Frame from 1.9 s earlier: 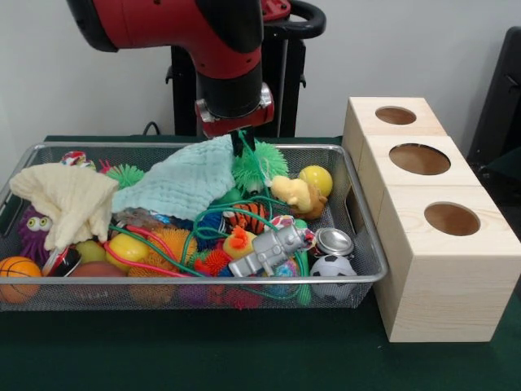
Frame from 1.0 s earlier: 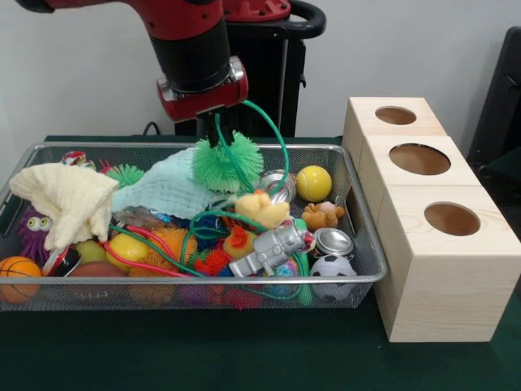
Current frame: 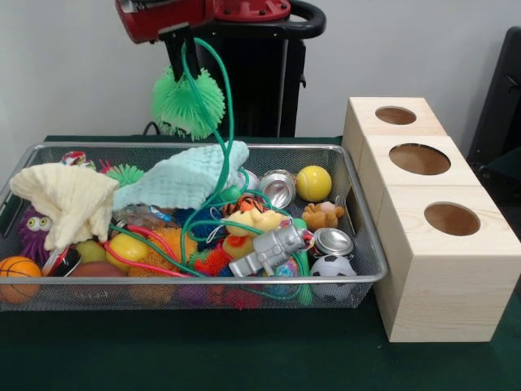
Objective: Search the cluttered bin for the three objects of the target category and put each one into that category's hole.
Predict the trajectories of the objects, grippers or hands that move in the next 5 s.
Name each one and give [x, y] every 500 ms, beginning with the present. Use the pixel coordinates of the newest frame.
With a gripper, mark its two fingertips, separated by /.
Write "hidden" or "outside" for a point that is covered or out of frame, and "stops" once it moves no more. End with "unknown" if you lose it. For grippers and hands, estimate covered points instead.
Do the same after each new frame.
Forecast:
green spiky ball with eyes: [188, 103] [176, 83] [180, 87] [216, 86] [268, 91] [297, 107] [299, 126] [291, 136] [287, 199] [296, 195] [296, 195]
green jump rope: [218, 200] [213, 196] [214, 197] [221, 199] [233, 200] [239, 204] [240, 209] stops
gripper: [186, 80]/[186, 80] [171, 56]/[171, 56] [177, 61]/[177, 61] [216, 61]/[216, 61] [269, 67]/[269, 67] [305, 83]/[305, 83] [307, 102]/[307, 102] [298, 114]/[298, 114] [307, 109]/[286, 124] [312, 107]/[290, 123] [307, 111]/[284, 128]

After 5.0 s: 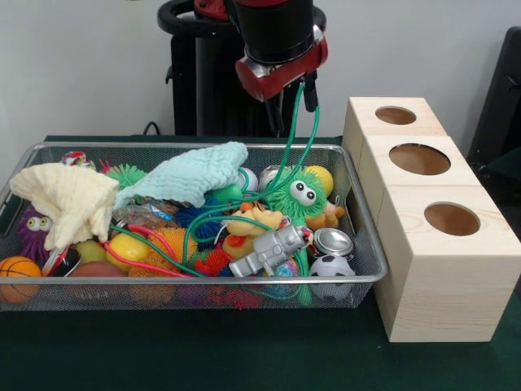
green jump rope: [240, 212] [239, 216] [242, 223] [243, 228] stops
gripper: [307, 111]/[284, 128] [298, 119]/[272, 137] [293, 128]/[267, 146] [299, 128]/[271, 147] [294, 144]/[264, 163] [260, 156]/[229, 173] [196, 159]/[163, 174] [144, 171]/[111, 184] [154, 197]/[121, 210] [182, 206]/[151, 220] [188, 223]/[158, 237]

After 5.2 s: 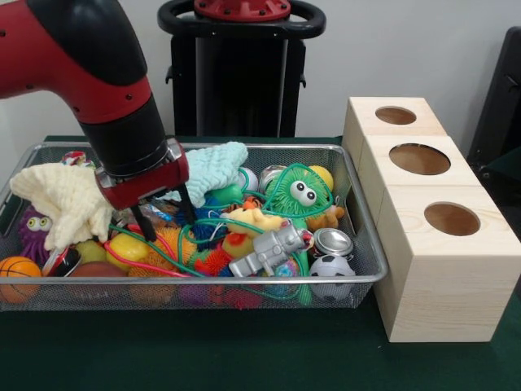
light blue cloth: [183, 174] [183, 173] [186, 169] [186, 168] [186, 169] [186, 172] [188, 170] [187, 169] [189, 170] [194, 170] [193, 167]
crushed clear plastic bottle: [144, 216] [142, 213] [140, 208] [143, 215] [143, 217] [155, 225] [183, 211] [178, 212] [173, 212] [186, 209] [190, 197]
pink jump rope: [149, 254] [149, 254] [149, 254] [149, 254] [149, 254] [151, 254] [157, 248] [157, 248] [154, 247] [158, 246] [159, 240]
blue spiky ball: [202, 223] [201, 223] [200, 221] [199, 220] [199, 220] [202, 218] [211, 214] [211, 214] [210, 218] [215, 218] [214, 213]
gripper: [185, 227]/[156, 241] [185, 221]/[156, 235] [172, 198]/[144, 211] [149, 183]/[120, 195] [137, 210]/[108, 221] [159, 220]/[131, 232] [187, 206]/[159, 218] [184, 208]/[157, 220] [184, 220]/[158, 232] [189, 228]/[182, 231] [190, 217]/[184, 220]

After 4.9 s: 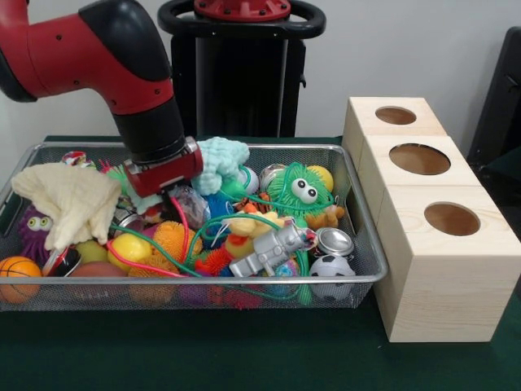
green jump rope: [246, 226] [245, 224] [247, 215] [248, 214] [248, 211] [249, 206] [251, 207] stops
light blue cloth: [194, 169] [191, 158] [181, 159] stops
yellow plush chick: [255, 224] [252, 223] [242, 235] [241, 236] [240, 233] [222, 218] [223, 220] [221, 227] stops
crushed clear plastic bottle: [189, 205] [193, 165] [191, 139] [179, 127] [178, 114] [205, 92] [236, 95] [247, 208] stops
pink jump rope: [158, 244] [161, 225] [169, 211] [167, 209] [168, 204] [182, 196] [186, 196] [183, 204] [189, 206] [190, 205] [188, 201]
blue spiky ball: [215, 216] [208, 201] [198, 214] [196, 213] [194, 211] [194, 206] [196, 204] [194, 209] stops
orange spiky ball: [177, 243] [171, 230] [175, 239] stops
gripper: [190, 223]/[183, 226] [193, 177]/[186, 180] [189, 142]/[182, 146] [178, 136]/[170, 139] [178, 127]/[171, 129] [199, 95]/[192, 98] [222, 98]/[215, 101] [265, 108]/[239, 121] [287, 116]/[263, 130] [290, 119]/[266, 133] [272, 90]/[246, 105]

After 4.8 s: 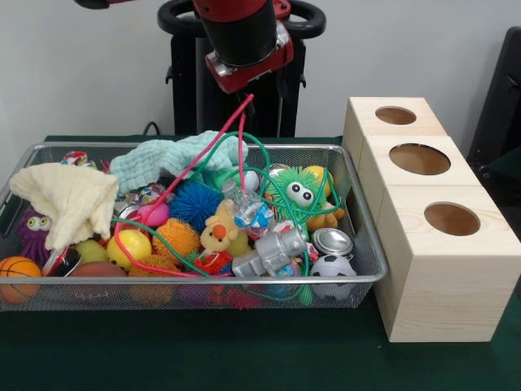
green jump rope: [250, 209] [247, 211] [247, 216] [247, 221] stops
crushed clear plastic bottle: [247, 208] [245, 211] [240, 220] [236, 229] [236, 229] [236, 229] [234, 231] [226, 237] stops
pink jump rope: [189, 201] [187, 200] [196, 221] [204, 240] stops
silver toy robot: [271, 253] [271, 253] [271, 253] [271, 253] [271, 253] [271, 253] [269, 252] [263, 249] stops
gripper: [280, 101]/[255, 116] [251, 83]/[223, 98] [233, 109]/[203, 123] [223, 154]/[191, 165] [251, 138]/[221, 148] [281, 158]/[253, 170] [285, 185]/[258, 197] [276, 201]/[249, 213] [274, 207]/[248, 220] [271, 201]/[244, 213] [274, 189]/[246, 201]

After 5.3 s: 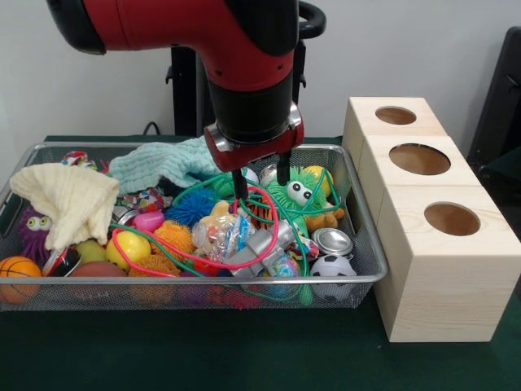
gripper: [273, 188]/[243, 200] [240, 222]/[207, 234] [199, 233]/[166, 243] [162, 217]/[126, 225] [135, 208]/[99, 215] [138, 209]/[103, 216] [142, 209]/[107, 216] [157, 204]/[122, 210] [175, 204]/[141, 210] [185, 213]/[151, 218] [183, 225]/[150, 229]

